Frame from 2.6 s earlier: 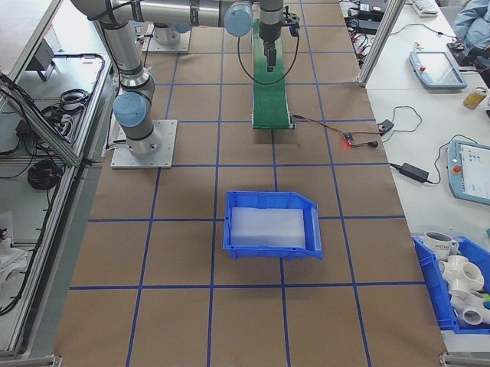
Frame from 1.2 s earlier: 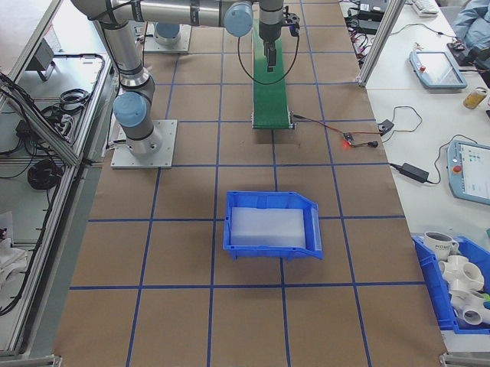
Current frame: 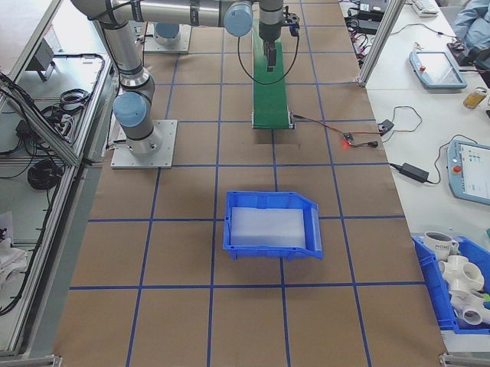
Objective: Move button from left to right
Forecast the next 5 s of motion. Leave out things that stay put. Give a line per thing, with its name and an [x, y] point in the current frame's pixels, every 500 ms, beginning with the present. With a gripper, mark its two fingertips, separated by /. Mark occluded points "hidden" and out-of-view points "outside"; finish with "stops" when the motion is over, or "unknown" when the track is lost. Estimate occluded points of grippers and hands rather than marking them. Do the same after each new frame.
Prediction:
black robot gripper: [270, 71]/[270, 65] [270, 72]/[270, 66] [270, 72]/[270, 66] [270, 73]/[270, 67] [273, 82]/[272, 76] [276, 91]/[275, 84] [277, 98]/[276, 91] [276, 101]/[275, 94] [274, 102]/[274, 95] [272, 101]/[272, 94] [272, 96]/[272, 90]

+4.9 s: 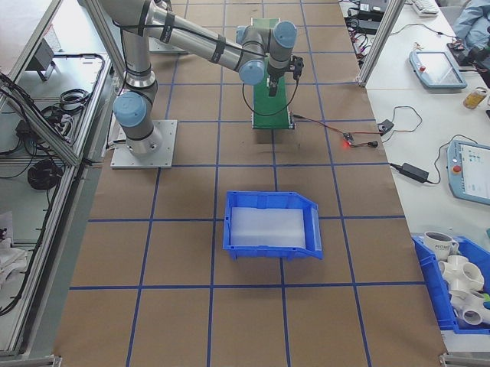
green push button with white base: [270, 83] [271, 91] [272, 97] [274, 102] [279, 111] [291, 130] [288, 170] [284, 206] [279, 224] [277, 230] [276, 231]
black robot gripper: [272, 96]/[272, 89] [274, 97]/[274, 90] [276, 102]/[275, 95] [277, 108]/[277, 101] [283, 117]/[282, 111] [295, 136]/[293, 129] [293, 176]/[286, 170] [290, 212]/[280, 207] [285, 228]/[275, 223] [290, 227]/[273, 220] [301, 218]/[273, 208]

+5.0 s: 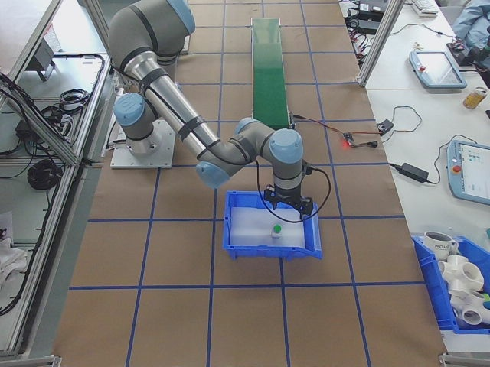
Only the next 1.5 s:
black robot gripper: [302, 217]/[273, 207] [296, 175]/[276, 165] [291, 132]/[279, 123] [286, 93]/[282, 83]

